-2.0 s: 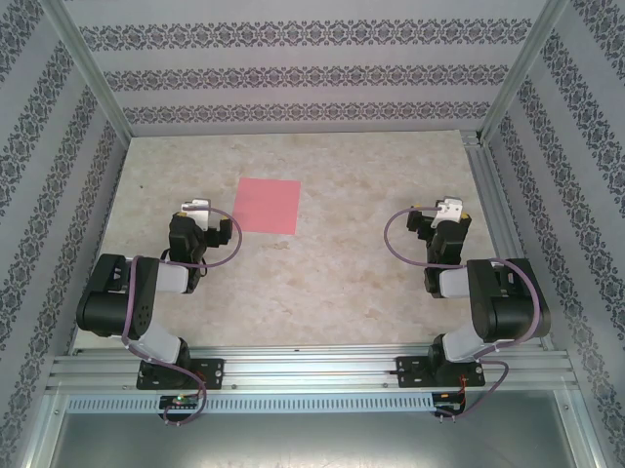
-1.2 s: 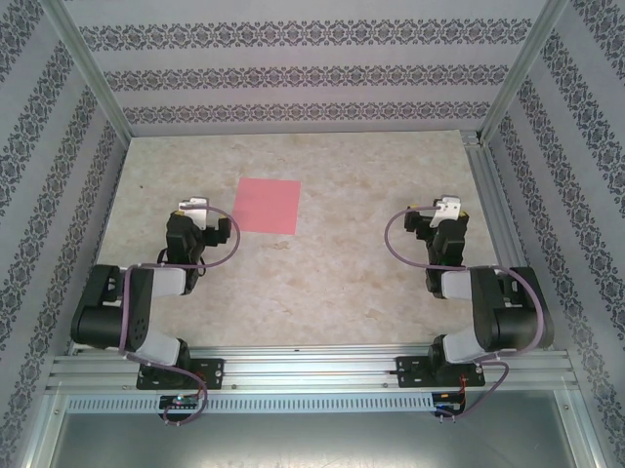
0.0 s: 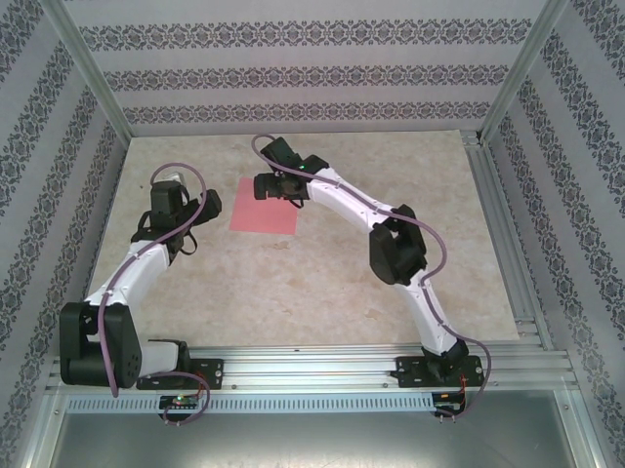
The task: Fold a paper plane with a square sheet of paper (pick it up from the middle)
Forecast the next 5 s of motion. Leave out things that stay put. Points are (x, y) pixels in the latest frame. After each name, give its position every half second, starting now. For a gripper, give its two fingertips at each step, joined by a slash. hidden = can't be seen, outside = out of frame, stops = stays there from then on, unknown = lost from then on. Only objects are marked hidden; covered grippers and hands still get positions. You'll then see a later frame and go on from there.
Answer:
pink square paper sheet: (266, 206) (271, 210) (277, 216) (309, 237) (320, 242) stops
robot's left gripper: (181, 211)/(212, 198) (196, 210)/(225, 197) (204, 213)/(231, 200) (210, 214)/(236, 201) (218, 213)/(244, 201) (219, 211)/(245, 199) (220, 214)/(247, 202) (221, 214)/(247, 203) (222, 216)/(248, 204) (222, 216)/(249, 204) (240, 222)/(264, 211)
robot's right gripper: (264, 191)/(294, 191) (252, 205)/(278, 205) (254, 217)/(280, 217) (291, 248)/(319, 245) (318, 242)/(350, 241) (305, 234)/(334, 242) (307, 239)/(333, 247) (309, 240)/(330, 247) (310, 242)/(329, 245) (318, 243)/(341, 238) (316, 235)/(346, 242)

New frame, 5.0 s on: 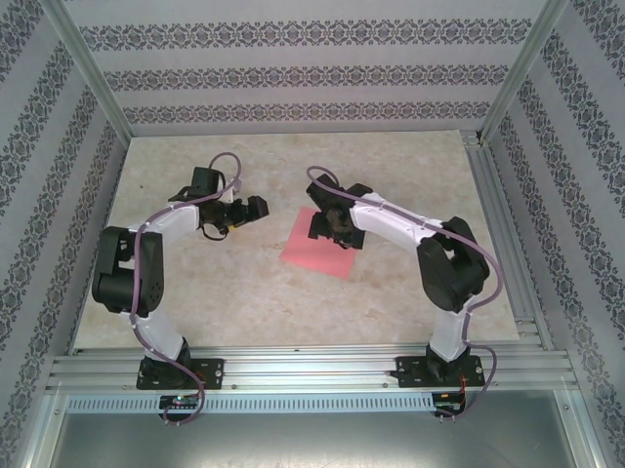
pink square paper sheet: (323, 243) (323, 243) (323, 243) (321, 241) (318, 241) (324, 244) (329, 255) (335, 263) stops
robot's left gripper: (243, 224)/(267, 213) (273, 238)/(295, 229) (274, 241)/(296, 232) (275, 241)/(297, 231) (290, 251)/(312, 242) (265, 230)/(292, 221) (254, 223)/(282, 215) (252, 223)/(281, 215) (241, 228)/(271, 219) stops
robot's right gripper: (319, 236)/(349, 243) (327, 235)/(355, 247) (327, 241)/(352, 255) (327, 228)/(351, 243) (332, 228)/(344, 236) (333, 230)/(333, 230) (346, 244)/(346, 244) (341, 237)/(366, 236) (314, 259)/(345, 252) (316, 264)/(343, 257) (320, 261)/(341, 257)

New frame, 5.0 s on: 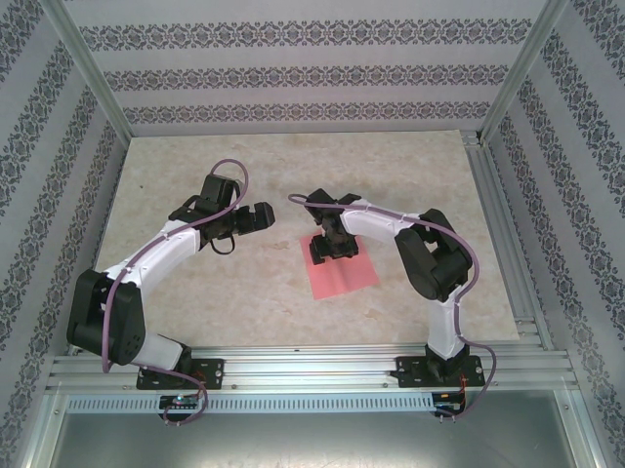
pink square paper sheet: (338, 261) (328, 254) (318, 239) (331, 248) (342, 255) stops
robot's left gripper: (239, 227)/(269, 218) (239, 227)/(269, 218) (244, 228)/(273, 218) (274, 231)/(298, 222) (297, 230)/(314, 224) (311, 229)/(320, 225) (316, 232)/(324, 229) (321, 236)/(325, 235) (324, 234)/(327, 233) (326, 239)/(328, 238) (329, 240)/(331, 239)
robot's right gripper: (320, 261)/(341, 257) (314, 252)/(331, 250) (316, 233)/(331, 237) (335, 245)/(351, 252) (346, 246)/(364, 254) (352, 253)/(371, 260) (350, 253)/(369, 260) (347, 247)/(366, 255) stops

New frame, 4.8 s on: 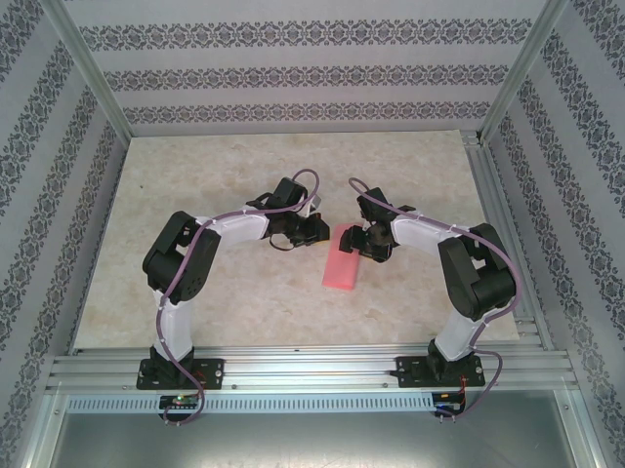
robot's left gripper: (328, 240)/(330, 239) (329, 240)/(330, 239) (329, 241)/(330, 240) (330, 243)/(332, 243) (332, 246)/(333, 245) (334, 251)/(334, 251) stops
robot's right gripper: (344, 250)/(363, 256) (343, 250)/(363, 256) (343, 250)/(363, 256) (343, 251)/(363, 257) (343, 251)/(364, 257) (343, 251)/(364, 257) (342, 249)/(364, 255) (341, 241)/(348, 245) (340, 259)/(347, 262) (340, 255)/(347, 259) (340, 269)/(347, 274)

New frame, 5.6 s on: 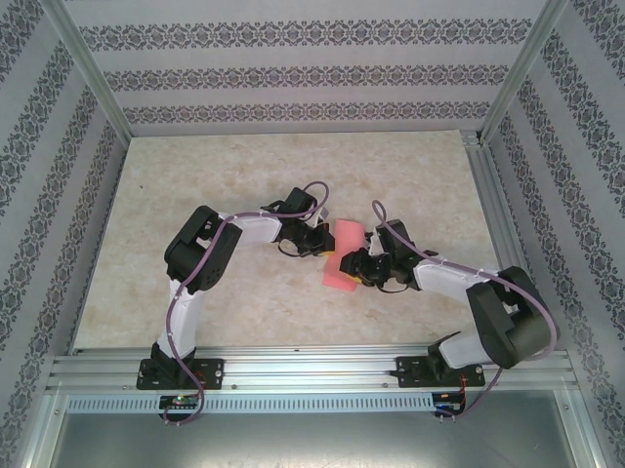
robot's right gripper: (339, 269)/(346, 274) (342, 279)/(349, 284) (342, 282)/(349, 287) (347, 249)/(354, 254) (348, 260)/(355, 265) (346, 237)/(353, 242) (348, 248)/(355, 253) (348, 229)/(355, 233) (349, 234)/(356, 239) (350, 218)/(357, 223) (354, 228)/(361, 233)

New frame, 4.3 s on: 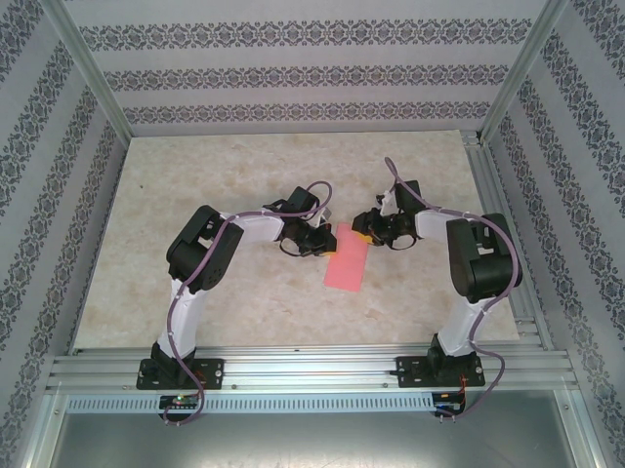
robot's right gripper: (350, 230)/(356, 235) (352, 224)/(359, 229) (354, 226)/(362, 231) (356, 224)/(363, 229) (358, 227)/(365, 232) (360, 224)/(367, 230) (361, 228)/(368, 233) (354, 244)/(362, 249) (353, 247)/(360, 252) (348, 262)/(355, 267) (346, 279)/(354, 284)

